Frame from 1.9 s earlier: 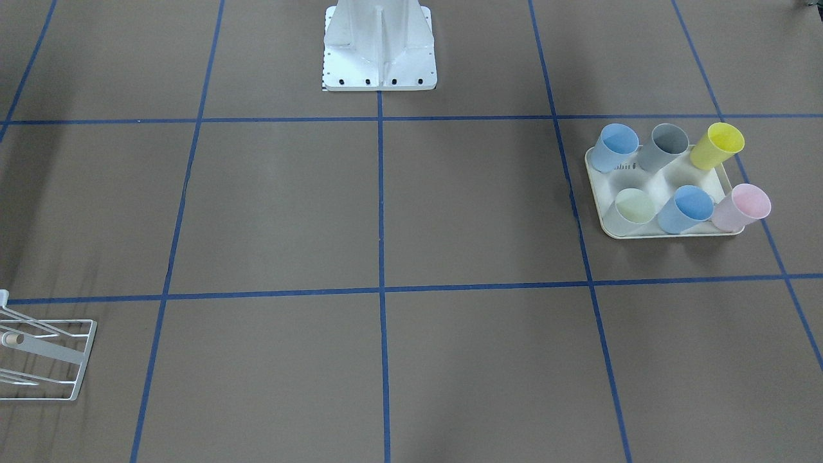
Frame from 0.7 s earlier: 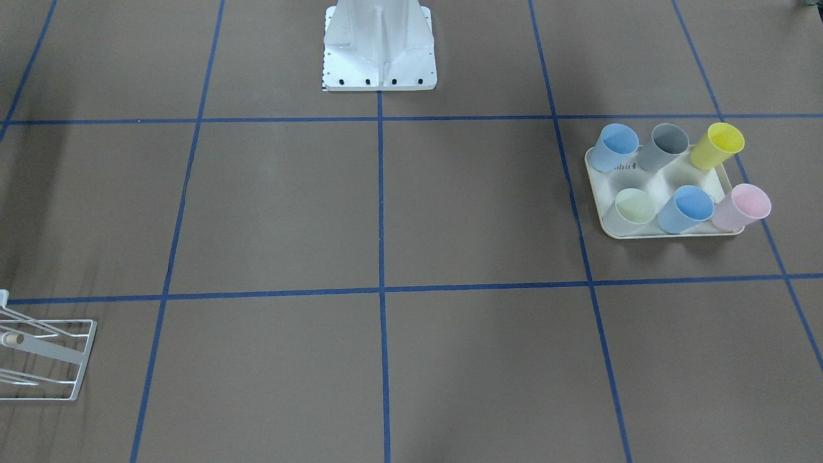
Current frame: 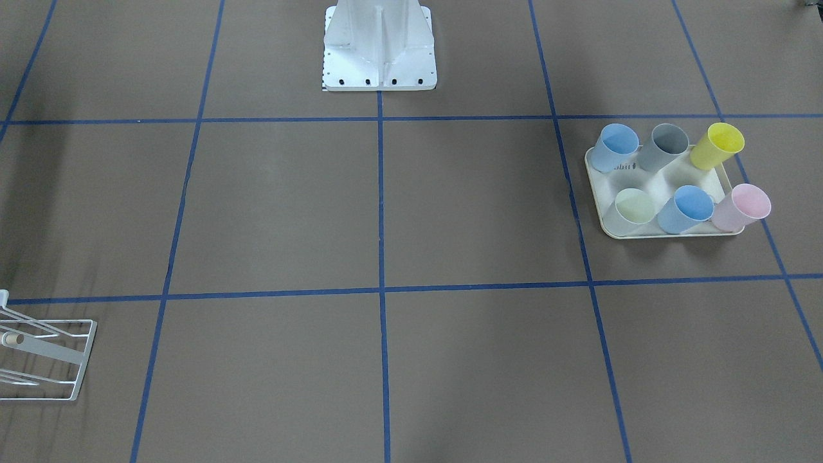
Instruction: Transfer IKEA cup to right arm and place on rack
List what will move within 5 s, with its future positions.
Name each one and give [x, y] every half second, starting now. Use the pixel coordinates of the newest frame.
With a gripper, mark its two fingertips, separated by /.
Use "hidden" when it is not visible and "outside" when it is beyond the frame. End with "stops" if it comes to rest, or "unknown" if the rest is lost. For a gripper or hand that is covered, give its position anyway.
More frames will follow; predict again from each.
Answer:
pink cup: [742, 207] [742, 207] [742, 207] [742, 207] [742, 207] [742, 207] [742, 207] [740, 207] [736, 207] [749, 201] [788, 187]
robot's left gripper: outside outside outside outside outside/[790, 183] [813, 204]/[765, 192] [791, 208]/[756, 199] [785, 211]/[753, 203] [767, 210]/[763, 209] [789, 213]/[788, 213] outside

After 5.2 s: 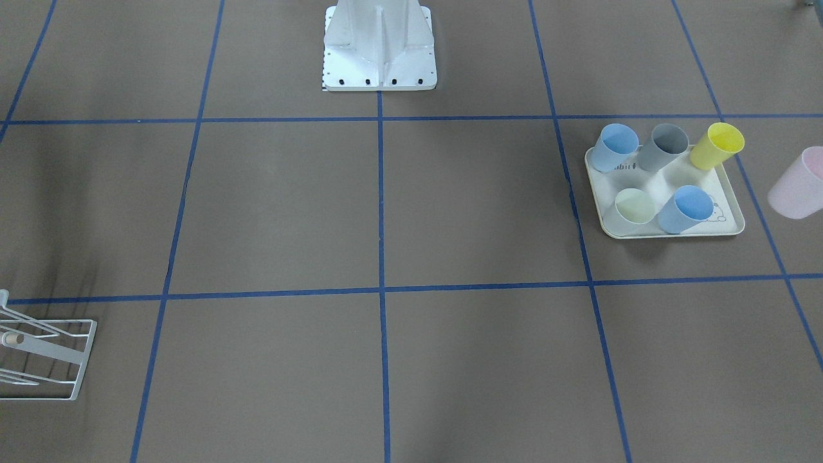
pink cup: [801, 183] [654, 133] [538, 106] [444, 96] [351, 86] [346, 88] [342, 90] [341, 90] [341, 90] [336, 97] [332, 104]
robot's left gripper: outside [714, 115]/[713, 115] [505, 83]/[504, 82] [410, 74]/[409, 74] [384, 77]/[384, 77] [378, 83]/[377, 83] [374, 82]/[373, 82] [373, 81]/[372, 81] [374, 84]/[374, 84] stops
robot's right gripper: outside outside [117, 182]/[61, 231] [239, 174]/[195, 221] [321, 142]/[288, 183] [340, 123]/[312, 162] [344, 109]/[318, 148] [347, 104]/[322, 142] [350, 100]/[327, 138] [351, 100]/[328, 137] [349, 107]/[333, 135]

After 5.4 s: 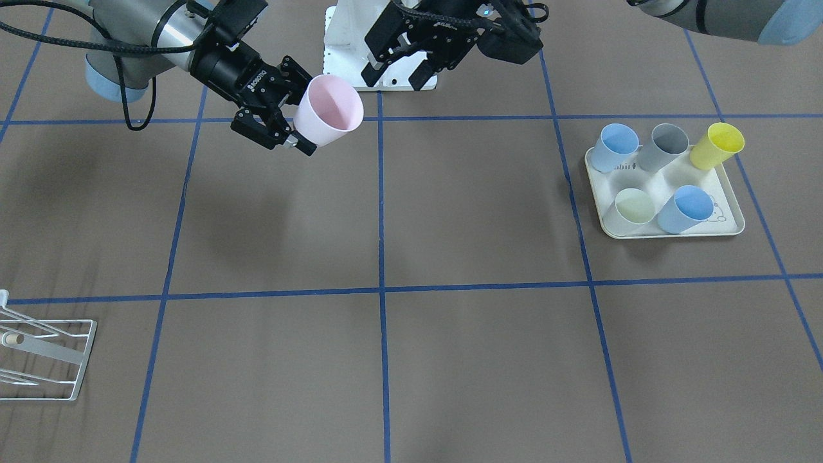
pink cup: [328, 111] [238, 181] [66, 256] hidden hidden hidden hidden hidden hidden hidden hidden
robot's left gripper: [410, 87]/[369, 82] [508, 122]/[465, 117] [638, 141]/[592, 133] [728, 134]/[680, 123] [737, 130]/[688, 120] [735, 130]/[687, 120] stops
robot's right gripper: [333, 122]/[316, 149] [228, 191]/[200, 221] [54, 248]/[8, 280] outside outside outside outside outside outside outside outside

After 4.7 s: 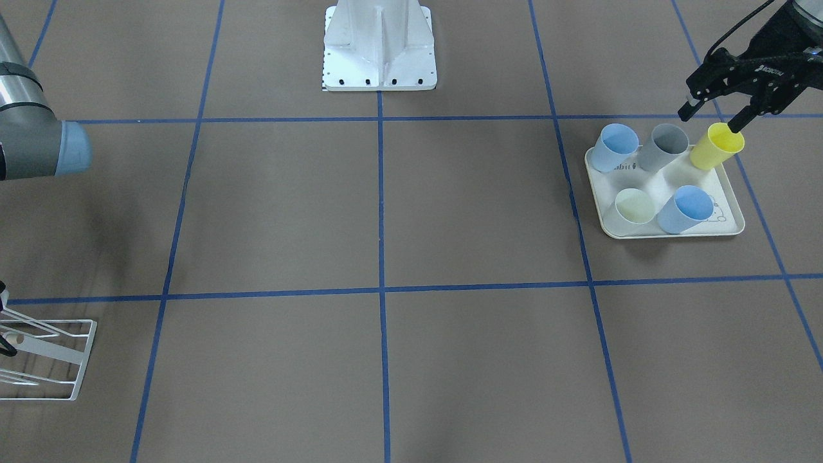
robot's left gripper: [730, 129]/[683, 118] [730, 130]/[683, 119] [730, 131]/[683, 120] [729, 130]/[682, 119] [732, 131]/[685, 120] [744, 137]/[694, 128] [727, 155]/[676, 150] [710, 182]/[662, 178] [678, 202]/[632, 195] [664, 215]/[630, 207] [660, 217]/[633, 211]
robot's right gripper: outside outside outside outside outside outside [74, 234]/outside [166, 196]/[99, 228] [194, 188]/[129, 219] stops

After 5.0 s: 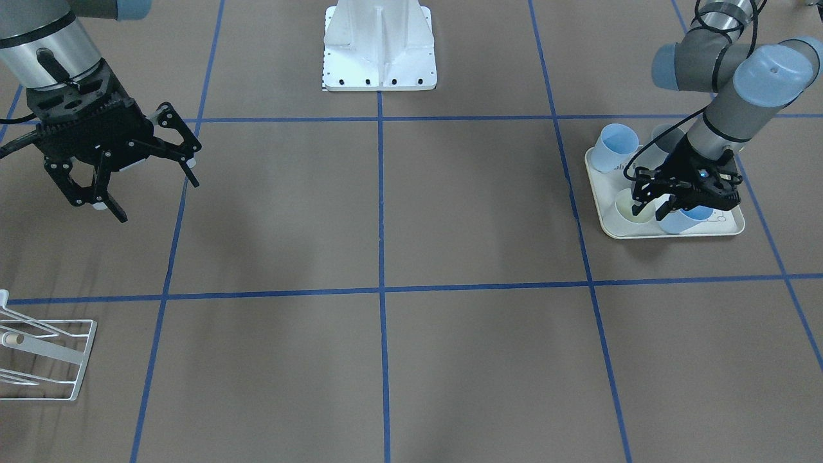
cream white cup: [630, 212] [622, 205] [609, 184] [597, 164] [556, 137] [493, 107] [430, 76] [410, 70] [409, 74] stops
robot's left gripper: [659, 217]/[634, 212] [642, 211]/[641, 211] [671, 206]/[670, 205] [651, 179]/[650, 179] [556, 124]/[555, 124] [469, 82]/[468, 81] [439, 74]/[438, 74] [436, 77]/[435, 77] [436, 85]/[435, 84] stops
robot's right gripper: [193, 185]/[128, 216] [194, 184]/[129, 216] [200, 183]/[136, 216] [245, 185]/[190, 225] [314, 163]/[270, 208] [360, 131]/[332, 174] [388, 99]/[372, 139] [394, 88]/[380, 126] [395, 81]/[383, 119] [398, 75]/[385, 113] [397, 79]/[385, 113]

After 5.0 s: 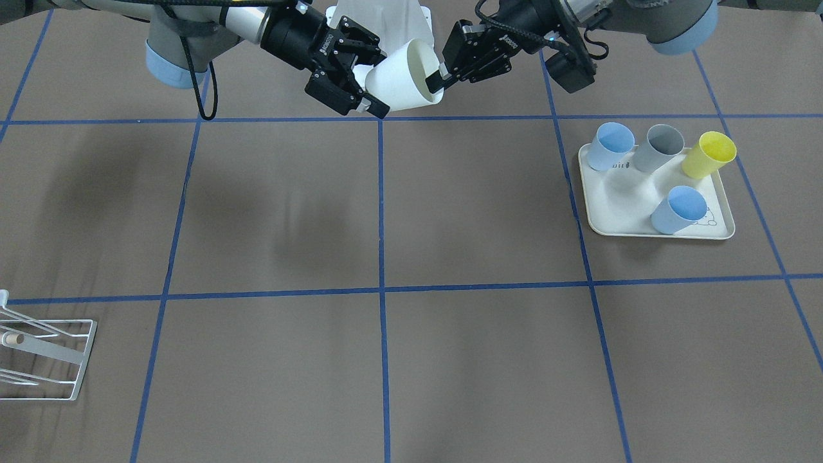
cream white cup: [405, 76] [388, 93] [372, 110] hidden hidden hidden hidden hidden hidden hidden hidden
robot's left gripper: [430, 88]/[429, 88] [442, 92]/[424, 82] [493, 102]/[462, 85] [596, 144]/[563, 128] [703, 166]/[662, 149] [757, 166]/[710, 150] stops
robot's right gripper: [396, 80]/[385, 113] [394, 88]/[385, 115] [367, 113]/[354, 142] [239, 171]/[210, 205] [38, 252]/outside outside outside outside outside outside outside

